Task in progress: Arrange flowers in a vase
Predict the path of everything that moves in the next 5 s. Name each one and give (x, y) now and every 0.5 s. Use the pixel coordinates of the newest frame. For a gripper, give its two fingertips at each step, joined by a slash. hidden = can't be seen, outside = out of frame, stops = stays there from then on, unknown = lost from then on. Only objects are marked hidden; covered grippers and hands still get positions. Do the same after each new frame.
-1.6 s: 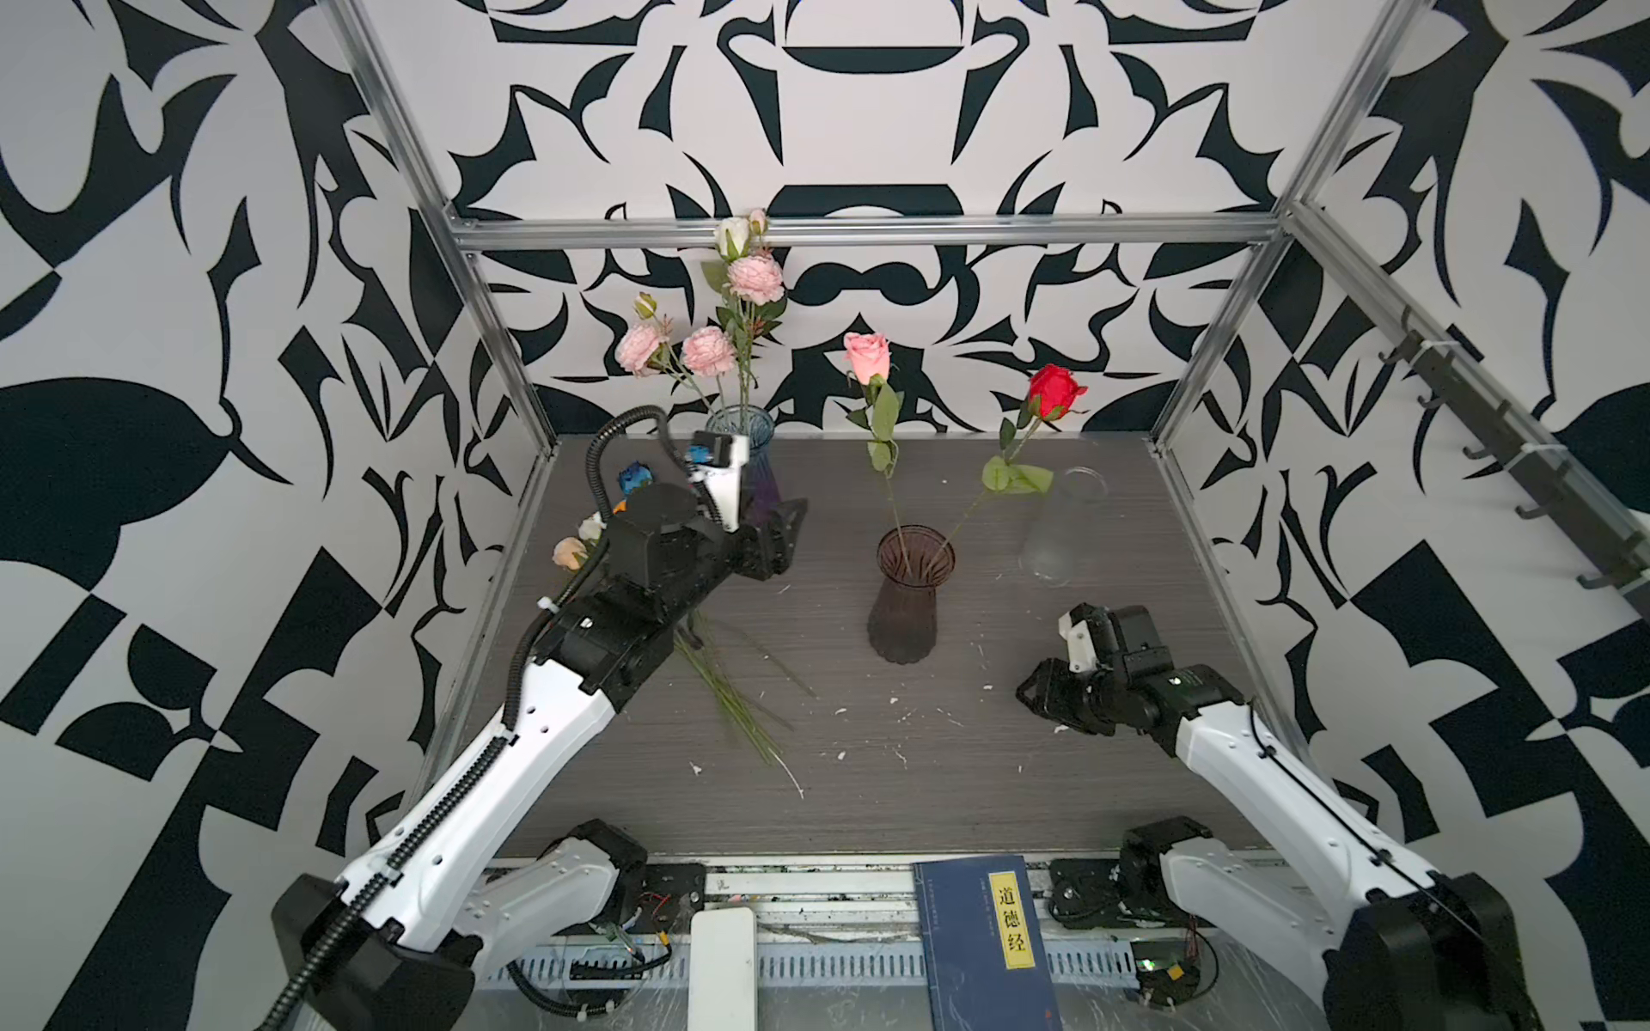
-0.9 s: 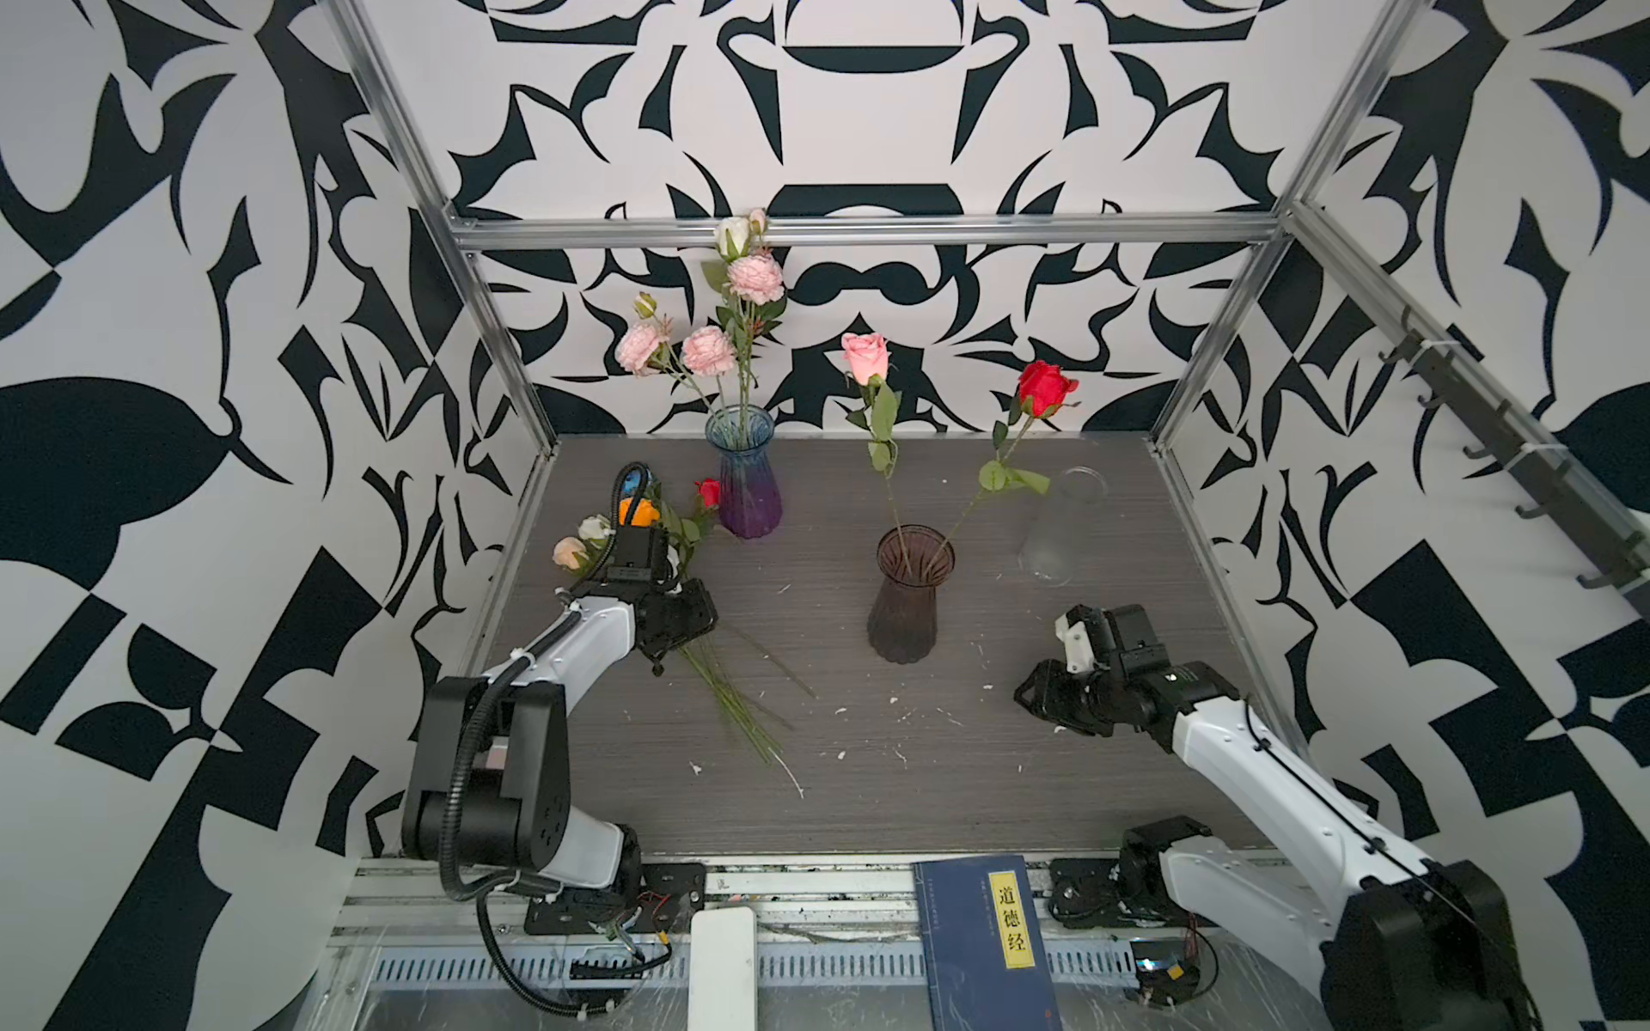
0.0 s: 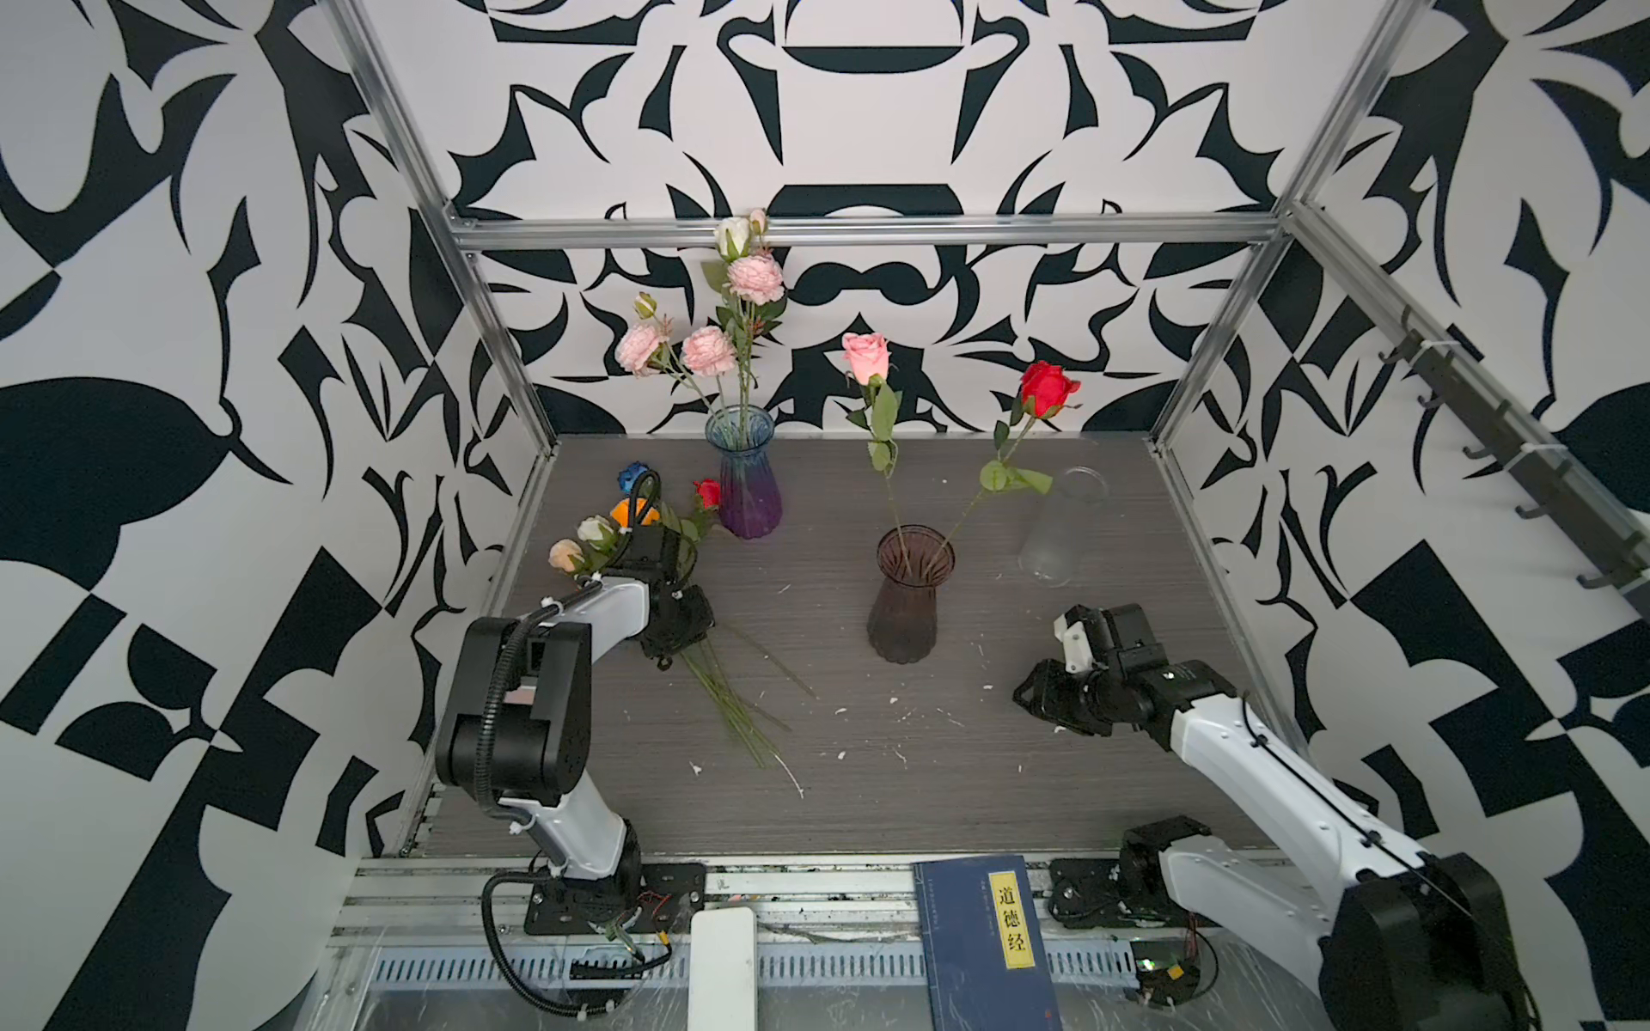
red rose: (696, 562) (700, 446) (705, 330) (899, 244) (1002, 291) (1010, 308) (978, 369) (964, 454) (974, 465) (987, 474) (987, 474)
robot's left gripper: (695, 634)/(701, 631) (679, 594)/(679, 594) (627, 473)/(627, 473) (892, 382)/(892, 382) (976, 421)/(976, 421) (926, 415)/(926, 415) (922, 447)/(922, 447) (867, 475)/(931, 479) (715, 490)/(750, 480) (677, 606)/(707, 588) (692, 639)/(713, 626)

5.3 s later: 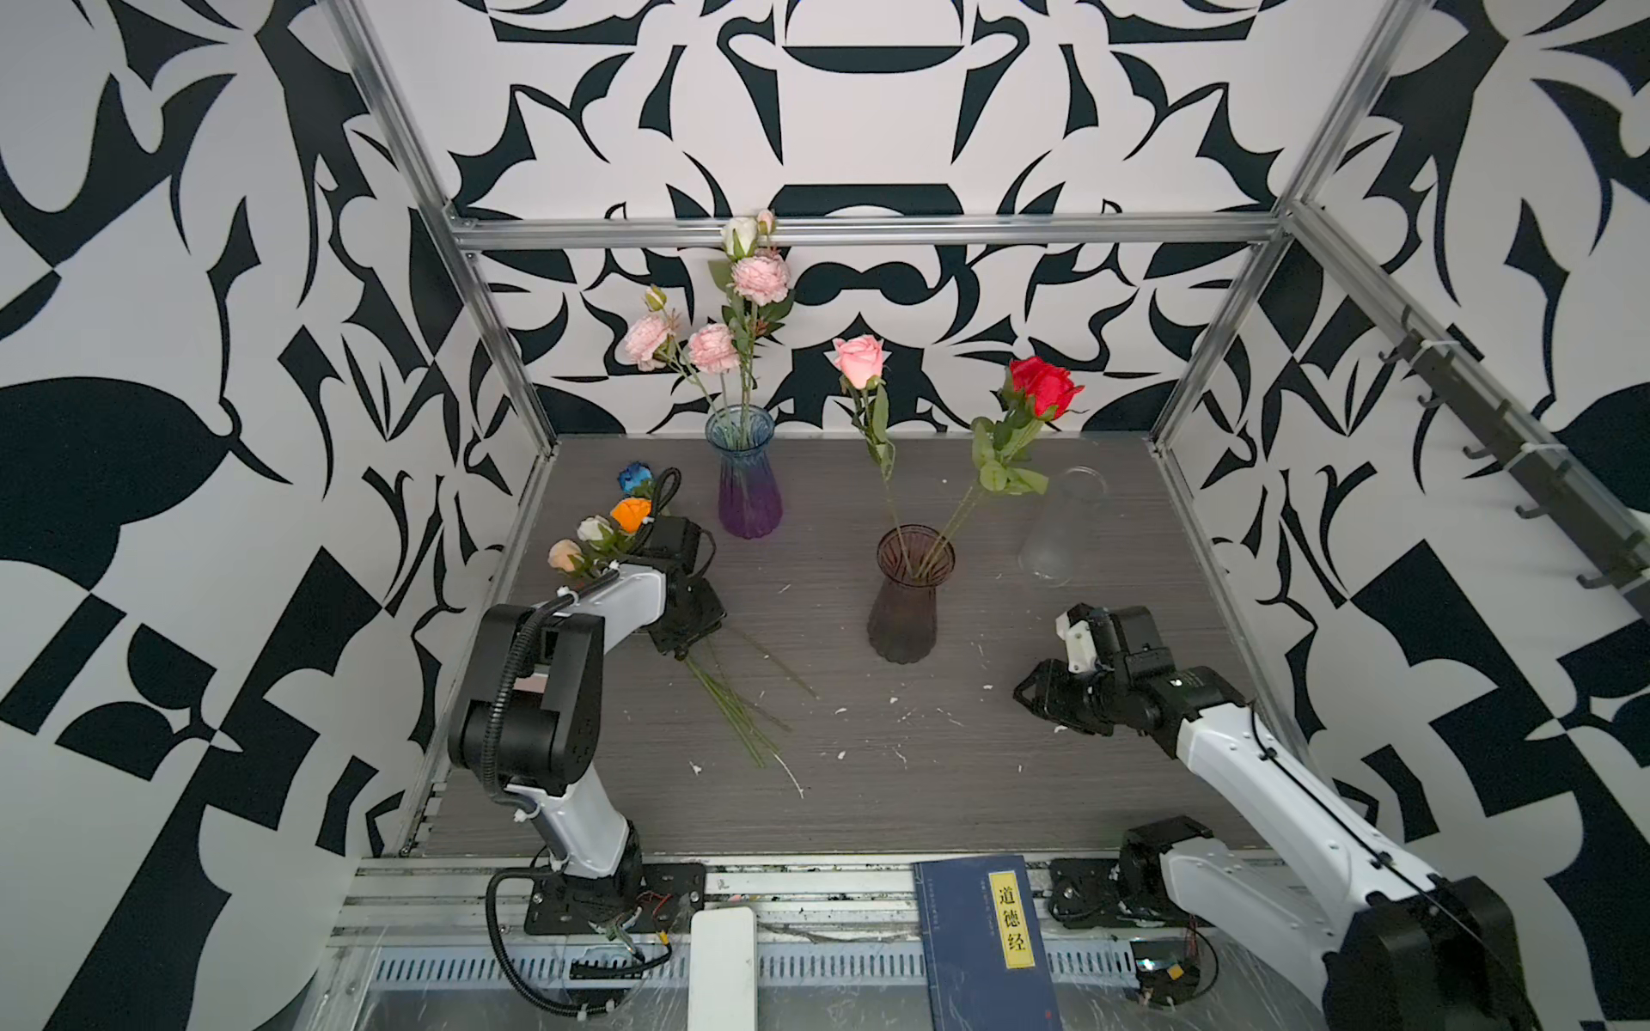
blue rose: (676, 588) (673, 590) (572, 474) (794, 258) (995, 299) (950, 347) (936, 443) (915, 438) (918, 438) (917, 438) (908, 428)
robot's left gripper: (695, 635)/(710, 626) (700, 629)/(700, 629) (655, 538)/(655, 538) (852, 427)/(852, 427) (949, 432)/(949, 432) (915, 484)/(916, 484) (874, 495)/(914, 507) (765, 532)/(813, 551) (680, 584)/(720, 602) (654, 632)/(688, 646) (649, 649)/(680, 662)
robot's right gripper: (1016, 694)/(1038, 702) (1016, 693)/(1038, 702) (1016, 693)/(1038, 702) (1016, 693)/(1038, 702) (1016, 693)/(1038, 702) (1016, 693)/(1038, 702) (1017, 693)/(1038, 702) (983, 633)/(999, 640) (941, 590)/(954, 601) (930, 571)/(944, 584) (938, 569)/(944, 573)

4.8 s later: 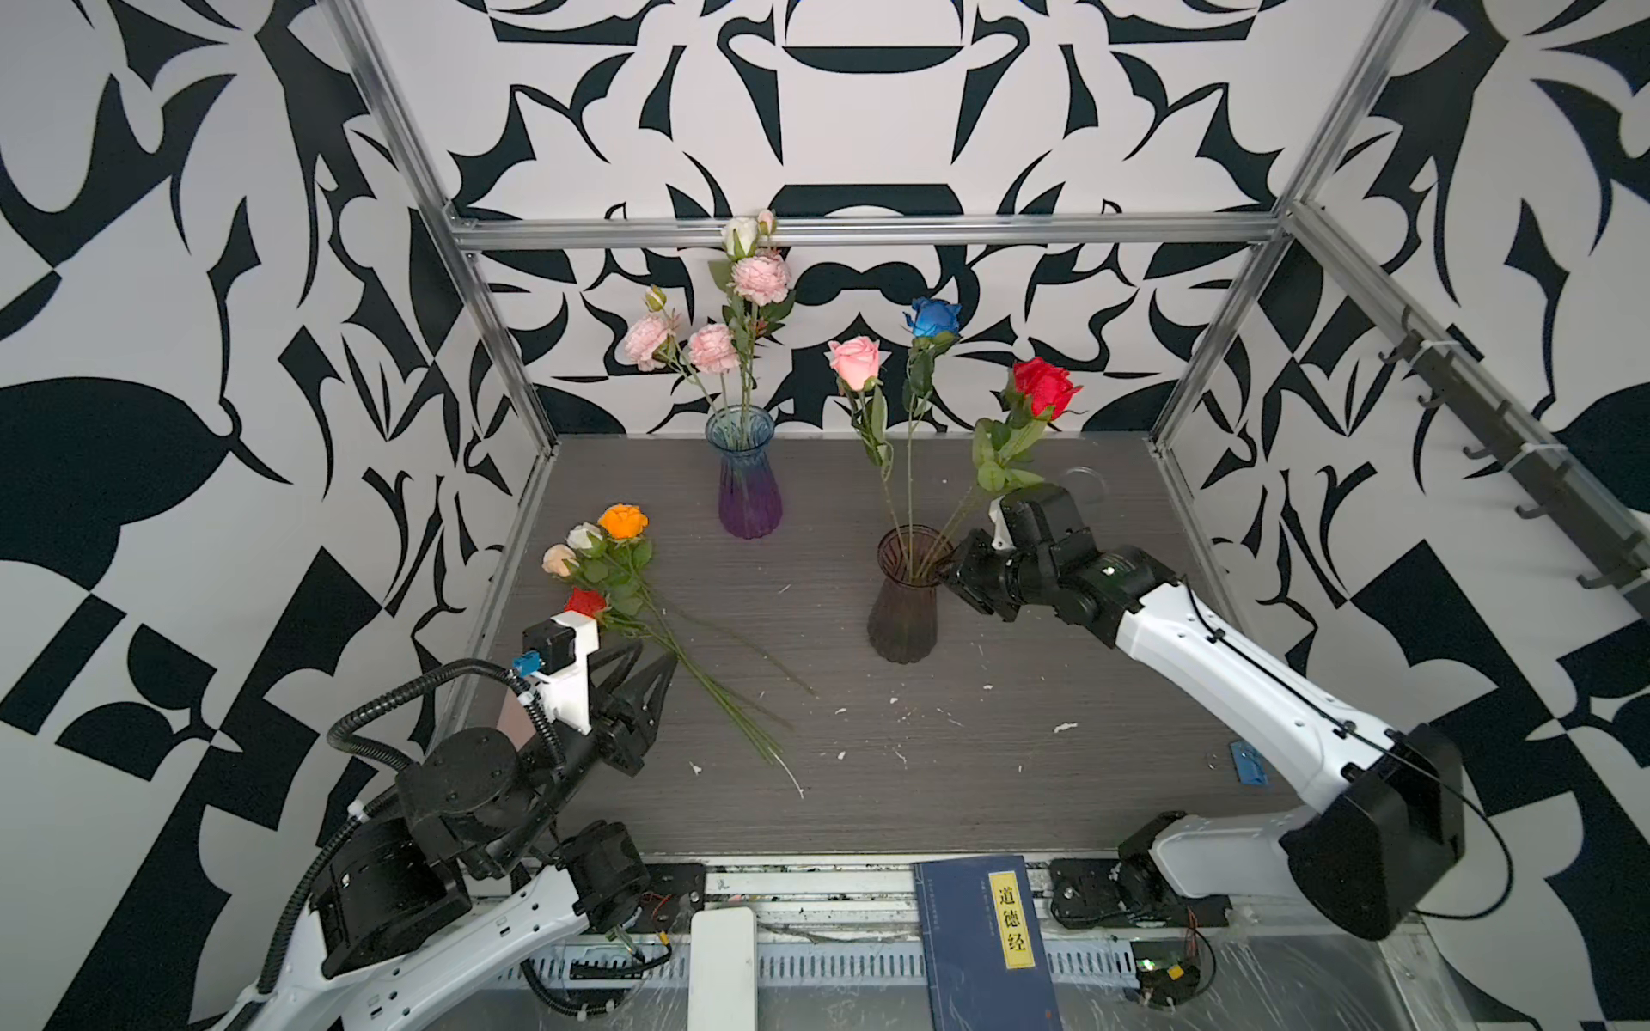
red rose: (987, 474) (963, 440) (946, 397) (953, 373) (958, 352) stops
blue rose: (915, 438) (898, 414) (882, 381) (893, 354) (900, 332) stops
brown glass vase: (907, 595) (900, 570) (902, 531) (904, 501) (905, 477) stops
clear glass vase: (1062, 526) (1062, 526) (1062, 526) (1062, 526) (1062, 526) (1062, 526) (1062, 526) (1062, 526) (1058, 529) (993, 573) (939, 619)
robot's left gripper: (644, 642)/(676, 655) (652, 657)/(682, 669) (645, 668)/(675, 679) (625, 681)/(653, 691) (628, 683)/(657, 693) (628, 683)/(657, 693) (625, 683)/(654, 692) (626, 681)/(655, 690) stops
robot's right gripper: (933, 571)/(944, 581) (938, 563)/(942, 565) (938, 497)/(941, 499) (938, 444)/(941, 446) (937, 444)/(941, 447) (928, 430)/(948, 445) (1086, 425)/(1102, 443) (1105, 483)/(1123, 497) (1101, 501)/(1105, 504) (1034, 531)/(1037, 533) (962, 580)/(966, 580)

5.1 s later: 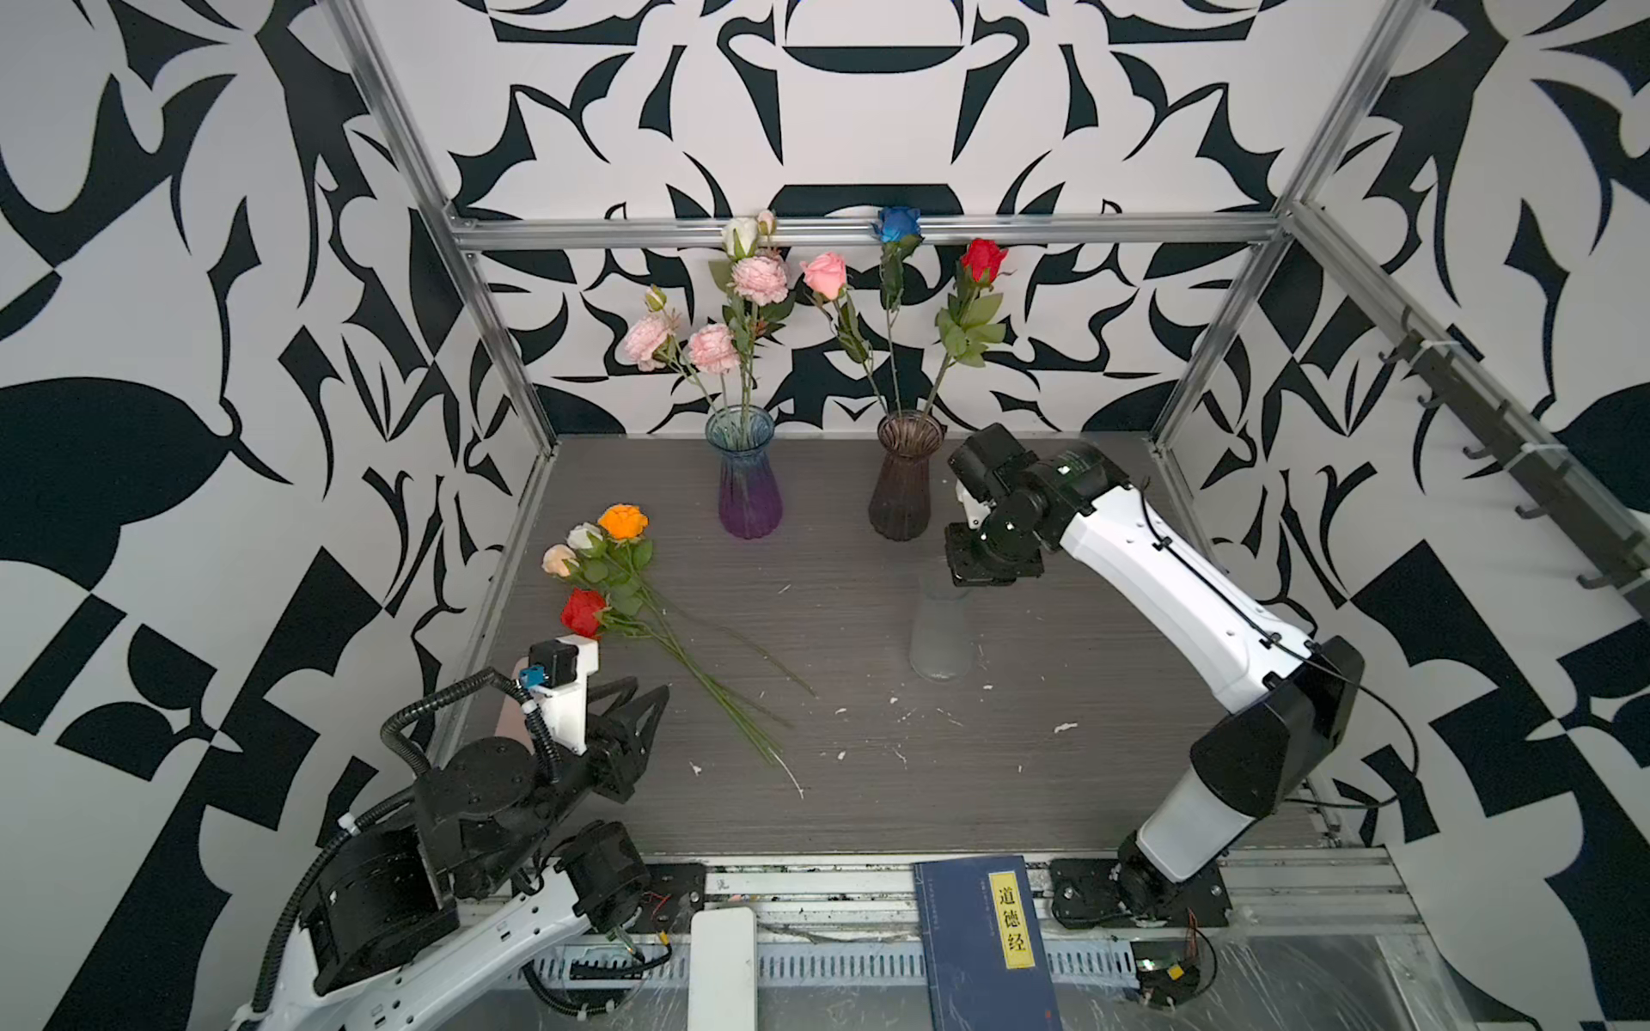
white rose: (673, 606) (673, 606) (673, 606) (673, 606) (673, 606) (673, 606) (673, 606) (673, 606) (643, 548) (742, 392) (927, 372)
robot's left gripper: (638, 680)/(667, 689) (638, 679)/(669, 689) (704, 654)/(745, 664) (677, 616)/(696, 606) (667, 610)/(684, 604) (656, 589)/(673, 584) (656, 598)/(676, 590) (659, 604)/(674, 596) (657, 560)/(658, 559) (695, 390)/(696, 390) (959, 421)/(960, 422)
robot's right gripper: (965, 579)/(968, 579) (966, 589)/(976, 589) (1015, 545)/(1034, 548) (1049, 663)/(1064, 669) (1043, 680)/(1058, 685) (1039, 676)/(1054, 681) (1039, 676)/(1054, 681) (1040, 675)/(1055, 681) (1040, 676)/(1055, 681) (1044, 652)/(1059, 657) (1043, 657)/(1057, 662)

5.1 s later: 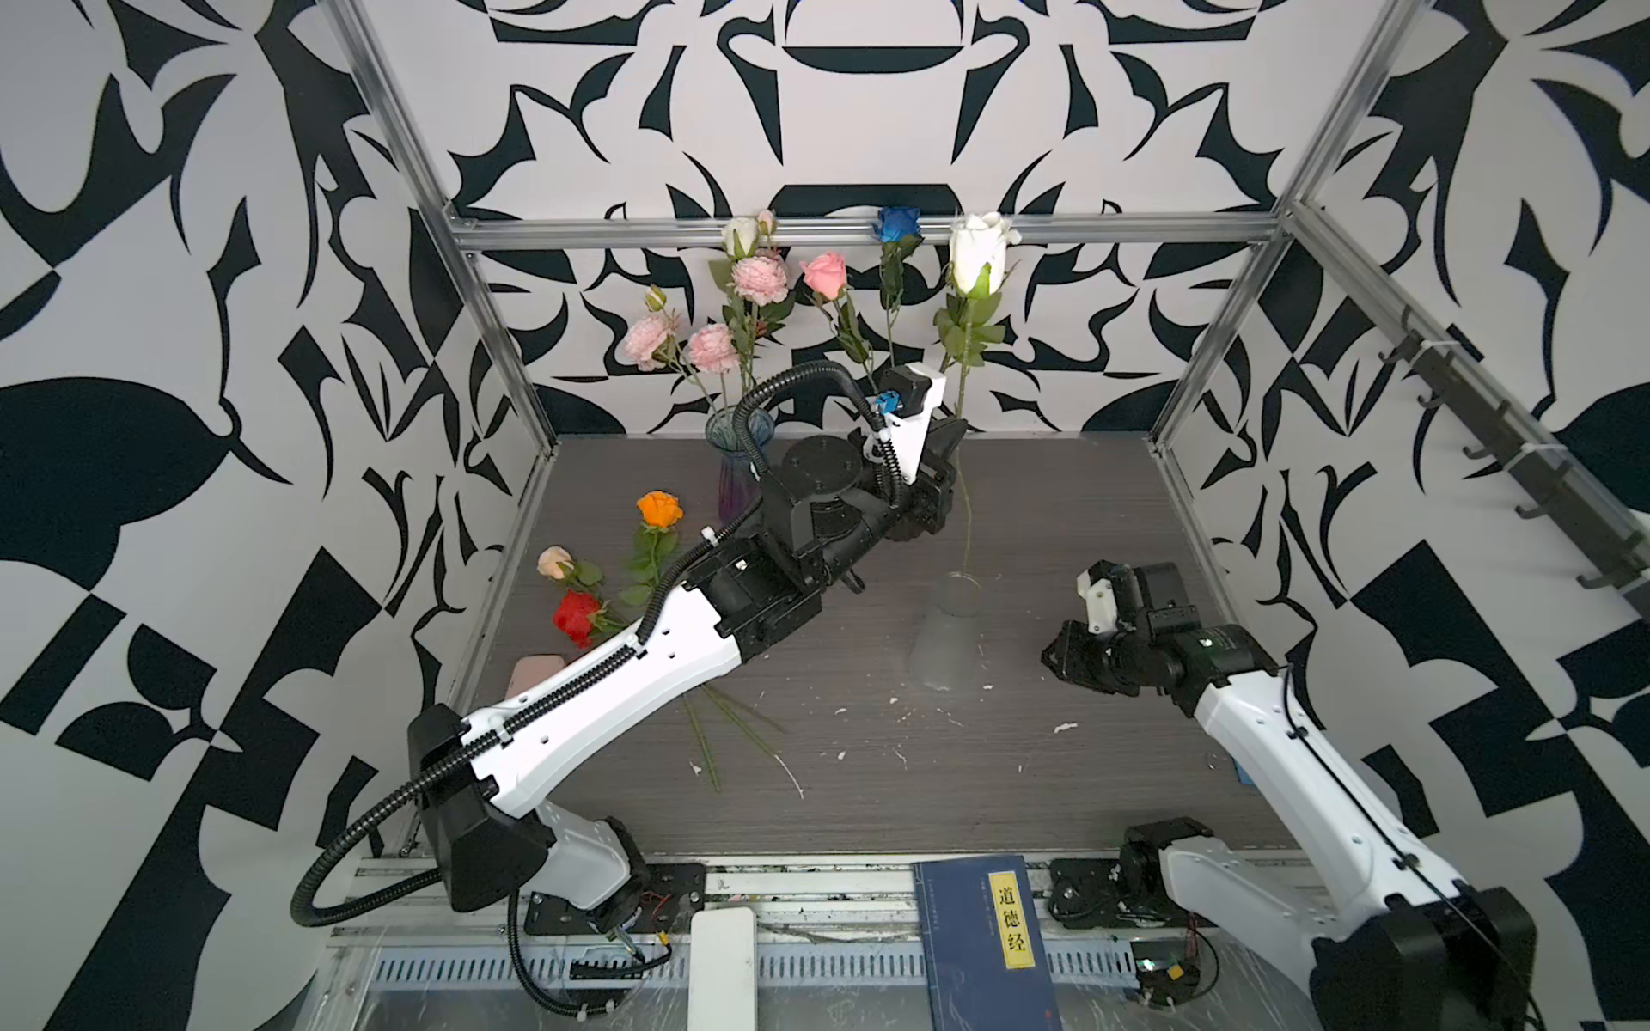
white rose: (967, 376) (967, 518) (994, 521) (1011, 523) stops
robot's left gripper: (957, 421)/(959, 422) (930, 434)/(986, 464) (762, 490)/(811, 498) (658, 621)/(688, 604) (655, 619)/(671, 612) (652, 599)/(652, 599) (746, 443)/(746, 443) (712, 451)/(724, 450) (669, 585)/(710, 565) (667, 611)/(695, 598) (667, 618)/(675, 614)

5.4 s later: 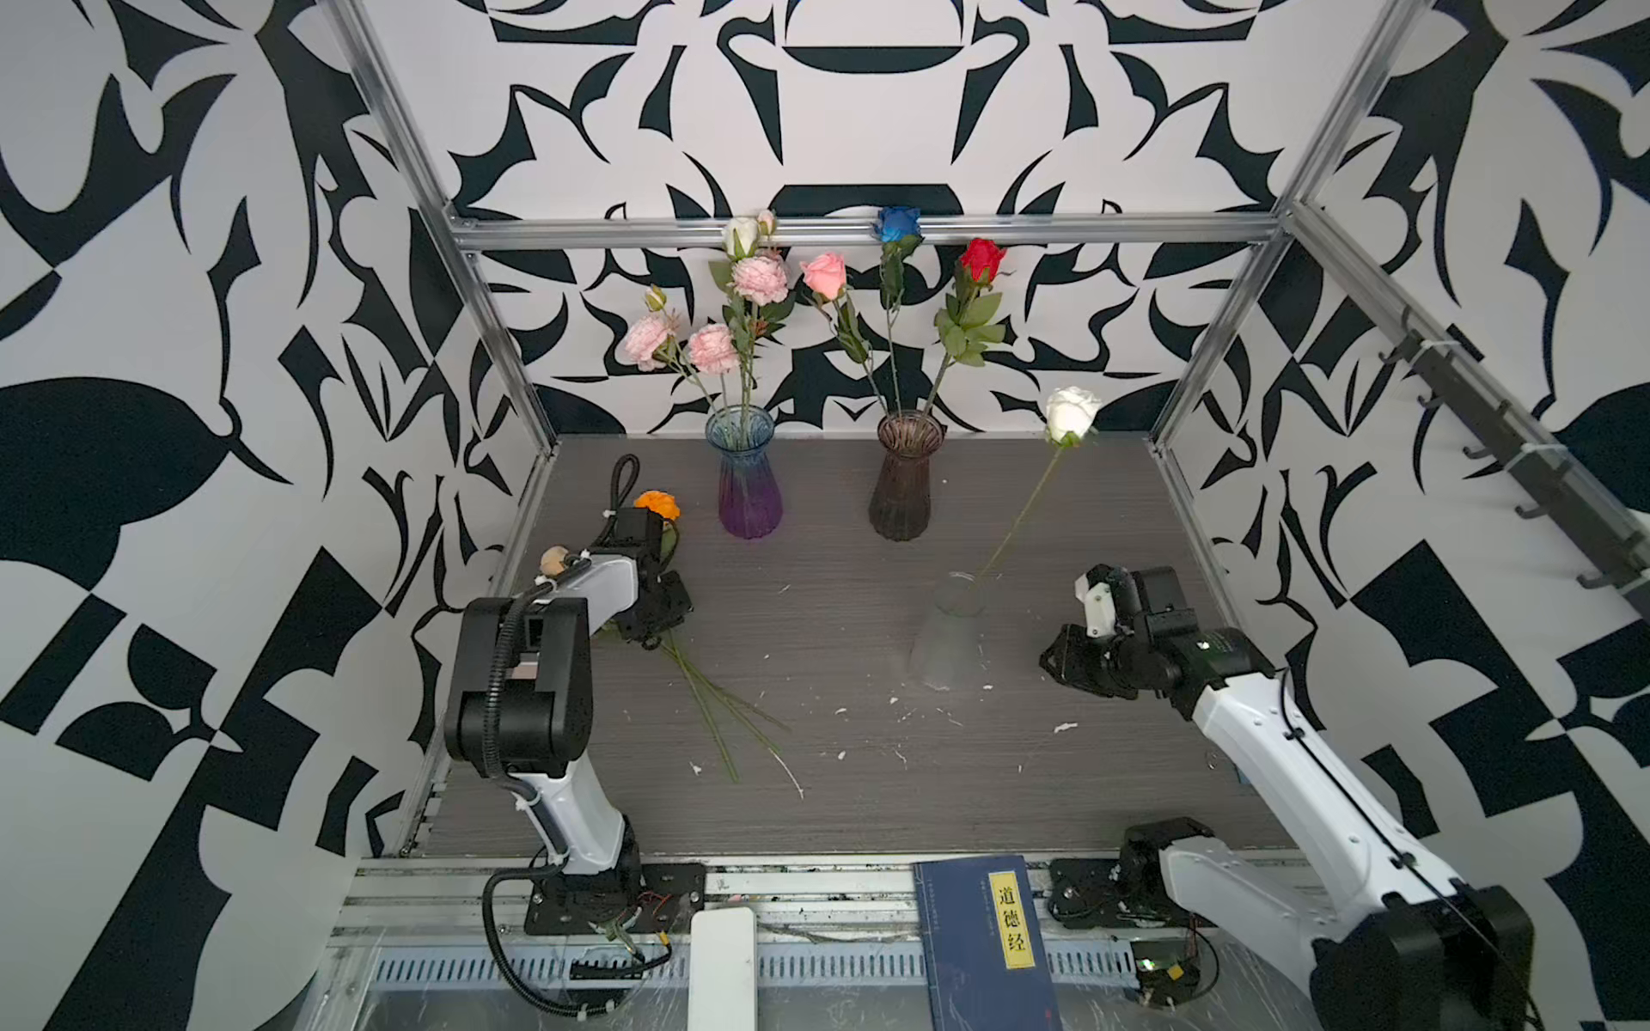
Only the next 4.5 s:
orange rose: (665, 611) (657, 590) (616, 485) (703, 398) (855, 375) (946, 338) (948, 346) (942, 386) (941, 437) (941, 490)
robot's left gripper: (662, 623)/(672, 619) (668, 612)/(669, 612) (635, 514)/(635, 514) (735, 437)/(735, 437) (898, 428)/(899, 428) (942, 398)/(942, 399) (943, 396)/(944, 397) (933, 440)/(934, 441) (919, 460)/(952, 482) (774, 500)/(812, 505)

